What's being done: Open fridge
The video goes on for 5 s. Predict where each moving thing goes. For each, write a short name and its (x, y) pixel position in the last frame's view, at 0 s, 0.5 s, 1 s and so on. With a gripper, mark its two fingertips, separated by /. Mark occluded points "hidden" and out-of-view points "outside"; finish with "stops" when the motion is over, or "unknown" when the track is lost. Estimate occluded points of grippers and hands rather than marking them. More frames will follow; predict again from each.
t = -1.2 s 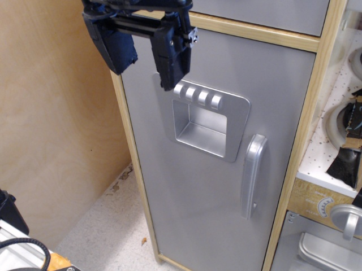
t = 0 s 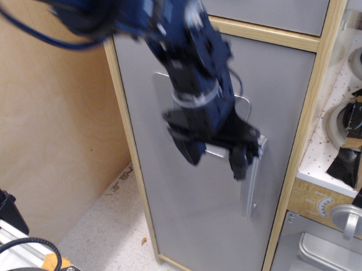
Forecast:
gray fridge door with dispenser and handle: (209, 154) (209, 154) (208, 154) (208, 154) (204, 158) (198, 163) (192, 168) (193, 168) (192, 169) (186, 172) (161, 174)
black robot gripper: (195, 164)/(239, 179) (209, 165)/(246, 177) (223, 166)/(252, 175) (238, 166)/(258, 174) outside outside outside outside (305, 200)/(346, 214) (262, 175)/(309, 196) (215, 160)/(262, 181)

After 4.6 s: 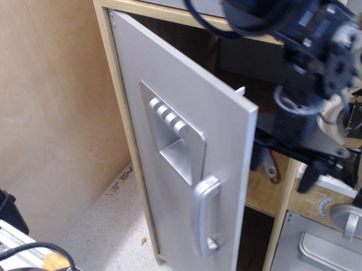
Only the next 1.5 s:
gray fridge door with dispenser and handle: (184, 172) (155, 174) (125, 177) (95, 179)
black robot gripper: (254, 170)/(302, 193) (206, 158)/(251, 178) (157, 145)/(201, 163) (109, 133)/(150, 149)

